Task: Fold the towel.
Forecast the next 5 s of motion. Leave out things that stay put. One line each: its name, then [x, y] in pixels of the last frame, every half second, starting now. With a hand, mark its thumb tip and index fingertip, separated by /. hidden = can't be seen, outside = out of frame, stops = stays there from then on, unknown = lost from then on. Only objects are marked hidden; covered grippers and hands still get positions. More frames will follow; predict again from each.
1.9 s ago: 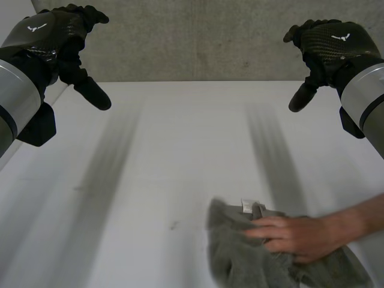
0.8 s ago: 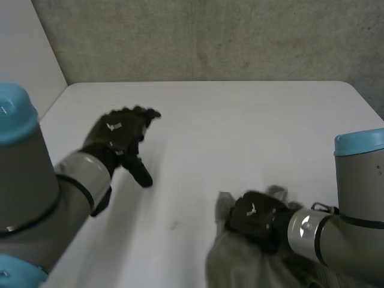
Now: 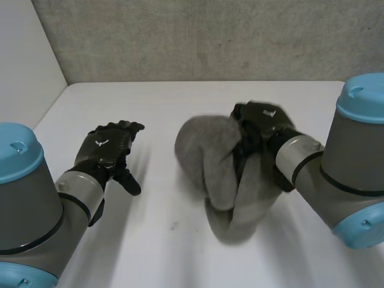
grey towel: [229, 173] [210, 214] [213, 210] [212, 205] [205, 178] [198, 151] [196, 146] [199, 157] [201, 167] [210, 142] [219, 117]
left robot hand: [137, 192]/[143, 127] [144, 192]/[152, 129] [170, 186]/[186, 133] [173, 190]/[196, 147] [158, 175]/[173, 137] [142, 160]/[151, 127] [134, 159]/[141, 128] [132, 168]/[141, 137] [130, 177]/[141, 145] [104, 126]/[113, 95] [77, 75]/[86, 46]
right robot hand: [238, 165]/[232, 120] [235, 208]/[203, 159] [277, 193]/[257, 144] [270, 202]/[251, 157] [265, 185]/[244, 148] [260, 168]/[238, 139] [270, 170]/[247, 143] [289, 184]/[267, 157] [309, 199]/[287, 170] outside outside

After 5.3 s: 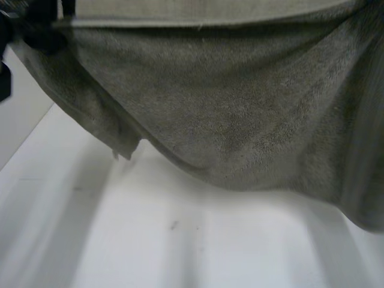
grey towel: [225, 102] [215, 101] [195, 96] [196, 118] [197, 141] [197, 147] [195, 141] [192, 133] [190, 125] [190, 105] [192, 83]
left robot hand: [61, 44]/[69, 16] [78, 62]/[81, 42] [110, 103]/[114, 89] [104, 132]/[108, 117] [98, 160]/[103, 144] [96, 166]/[101, 150] [85, 139]/[91, 121] [72, 104]/[79, 84] [59, 69]/[67, 48] [69, 75]/[76, 55] [84, 90]/[90, 73]
right robot hand: outside outside [297, 117]/[280, 91] [297, 144]/[283, 118] [298, 171]/[286, 145] [290, 178]/[281, 159] [312, 138]/[304, 122] [343, 88]/[333, 72] [373, 37]/[363, 23] [347, 60]/[334, 39] [306, 100]/[289, 72]

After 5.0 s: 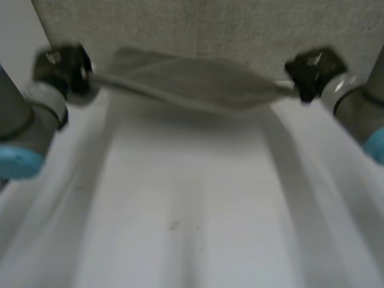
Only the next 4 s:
grey towel: [192, 83] [195, 145] [197, 143] [198, 140] [206, 165] [208, 173] [203, 160] stops
left robot hand: [84, 90]/[90, 73] [103, 174]/[107, 157] [95, 177]/[101, 157] [97, 179]/[105, 163] [74, 203]/[88, 182] [83, 175]/[102, 149] [108, 143]/[119, 117] [104, 158]/[117, 105] [109, 181]/[115, 124]
right robot hand: [306, 100]/[289, 72] [292, 185]/[273, 159] [311, 178]/[294, 150] [315, 173]/[298, 146] [349, 200]/[319, 169] [334, 169]/[308, 142] [304, 136]/[287, 107] [319, 156]/[299, 115] [322, 190]/[307, 155]

